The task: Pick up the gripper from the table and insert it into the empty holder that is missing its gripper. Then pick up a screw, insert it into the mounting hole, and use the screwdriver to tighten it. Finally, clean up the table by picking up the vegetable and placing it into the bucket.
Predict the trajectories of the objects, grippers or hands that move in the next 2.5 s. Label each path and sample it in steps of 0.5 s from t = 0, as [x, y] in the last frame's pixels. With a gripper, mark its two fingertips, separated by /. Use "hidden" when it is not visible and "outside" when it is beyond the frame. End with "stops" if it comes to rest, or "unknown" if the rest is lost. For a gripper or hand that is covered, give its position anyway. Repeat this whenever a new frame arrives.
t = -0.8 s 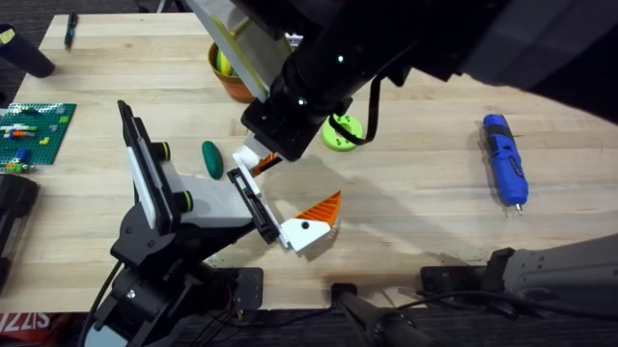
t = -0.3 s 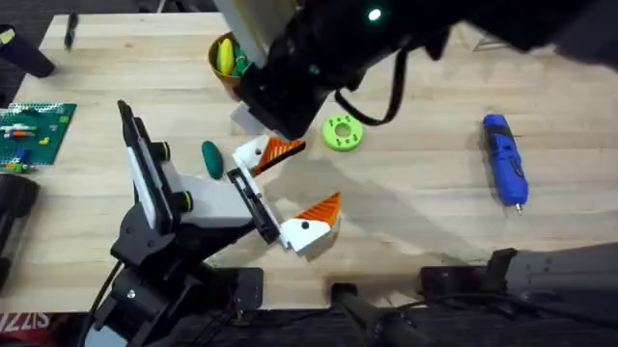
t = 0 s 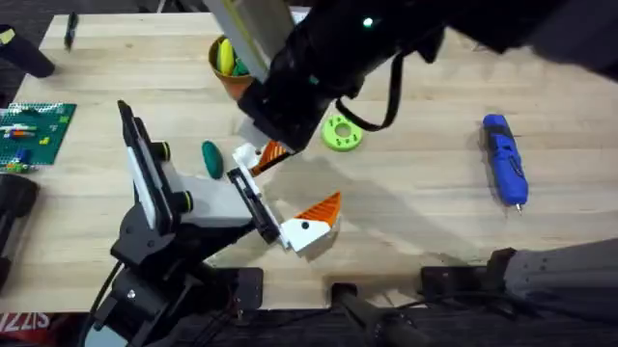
right gripper: [265, 144]/[249, 130] [262, 151]/[247, 138] [260, 157]/[246, 145] [259, 161]/[245, 150] [259, 165]/[245, 153] [255, 177]/[239, 166]

